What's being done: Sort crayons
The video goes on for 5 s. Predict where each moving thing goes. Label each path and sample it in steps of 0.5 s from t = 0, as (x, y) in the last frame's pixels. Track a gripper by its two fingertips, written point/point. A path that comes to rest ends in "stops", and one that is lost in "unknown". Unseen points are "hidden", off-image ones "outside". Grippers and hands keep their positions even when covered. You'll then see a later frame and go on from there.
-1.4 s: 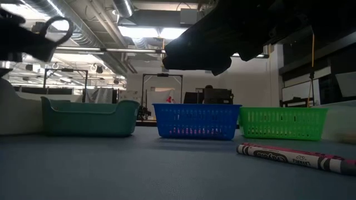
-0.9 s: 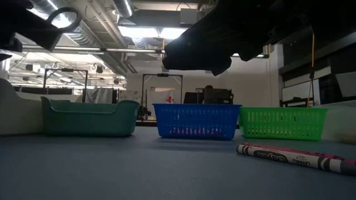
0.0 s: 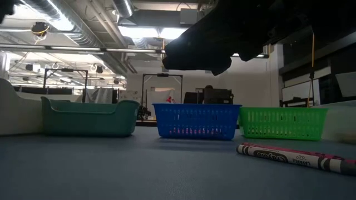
yellow-green crayon: hidden hidden hidden hidden hidden hidden (260, 22) (261, 69) hidden hidden hidden
robot's left gripper: outside outside outside outside outside (175, 7)/(176, 7) (267, 25)/(268, 25) (258, 78)/(261, 77) (256, 79)/(262, 75) (258, 58)/(265, 55) (228, 3)/outside
robot's right gripper: (163, 47)/(162, 59) (163, 47)/(162, 59) (165, 41)/(162, 56) outside/(189, 5) outside/(235, 0) (283, 10)/(269, 21) (290, 9)/(279, 16) (280, 13)/(273, 18) (280, 13)/(272, 18) (273, 6)/(267, 12) (271, 6)/(265, 12)

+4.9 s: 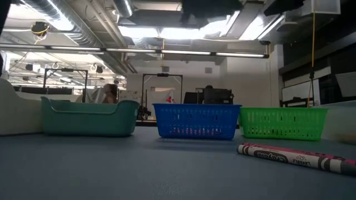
orange crayon: hidden hidden hidden hidden hidden hidden hidden hidden (169, 83) (269, 6) (271, 4)
robot's left gripper: (236, 12)/(241, 7) outside outside outside outside outside outside outside (173, 83)/(174, 83) outside outside
robot's right gripper: (271, 6)/(266, 12) (270, 11)/(264, 16) (267, 24)/(261, 27) (261, 12)/(255, 18) (259, 9)/(253, 16) (260, 9)/(253, 16) (260, 9)/(253, 16) (260, 9)/(253, 16) (278, 6)/(266, 16) (292, 5)/(277, 18) outside

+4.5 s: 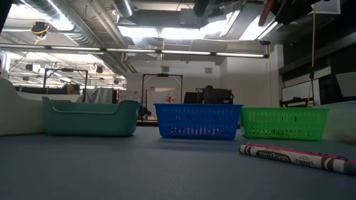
orange crayon: (269, 6) (271, 4) (273, 3) (275, 3) (303, 25) (333, 64) (343, 100) (352, 137) stops
robot's right gripper: (292, 5)/(277, 18) outside outside outside (300, 33)/(298, 35) (355, 71)/(353, 71) outside/(352, 72) outside/(345, 72) (347, 65)/(333, 69) (319, 41)/(308, 52) (299, 14)/(289, 29)

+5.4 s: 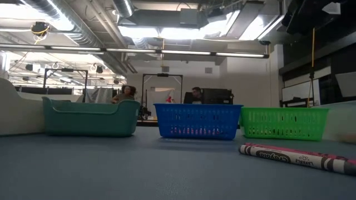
gray crayon: hidden hidden (6, 138) (96, 107) (103, 74) hidden hidden hidden hidden hidden hidden
robot's left gripper: outside outside outside (88, 107)/(88, 107) (101, 75)/(101, 75) (97, 85)/(97, 85) (102, 85)/(101, 86) (104, 85)/(103, 85) (108, 83)/(108, 84) stops
robot's right gripper: (299, 14)/(289, 30) (299, 14)/(289, 30) (299, 14)/(289, 30) (299, 14)/(289, 30) (297, 16)/(288, 32) (284, 32)/(274, 49) (267, 58)/(261, 73) (262, 95)/(257, 104) (266, 131)/(262, 135) (266, 138)/(262, 139) (270, 144)/(266, 143)

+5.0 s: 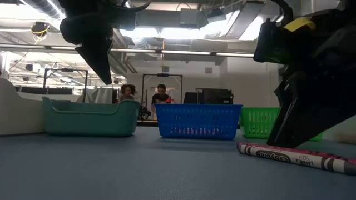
dark magenta crayon: (289, 151) (290, 151) (290, 151) (289, 149) (259, 124) (229, 99) (207, 87) (201, 91) (201, 91) (199, 123) (198, 131)
robot's left gripper: (109, 83)/(109, 84) (111, 83)/(111, 83) (112, 82)/(112, 83) (113, 82)/(113, 83) (113, 82)/(113, 83) (113, 82)/(113, 83) (113, 82)/(113, 83) (113, 82)/(113, 83) (114, 82)/(114, 82) (125, 75)/(125, 73) (33, 34)/(21, 21)
robot's right gripper: (270, 144)/(266, 143) (266, 118)/(263, 121) (272, 144)/(266, 144) (270, 146)/(267, 144) (268, 145)/(267, 145) (242, 104)/(242, 104) (195, 82)/(195, 82) (192, 86)/(193, 87) (192, 87)/(193, 87) (190, 86)/(194, 88) (189, 86)/(195, 89)

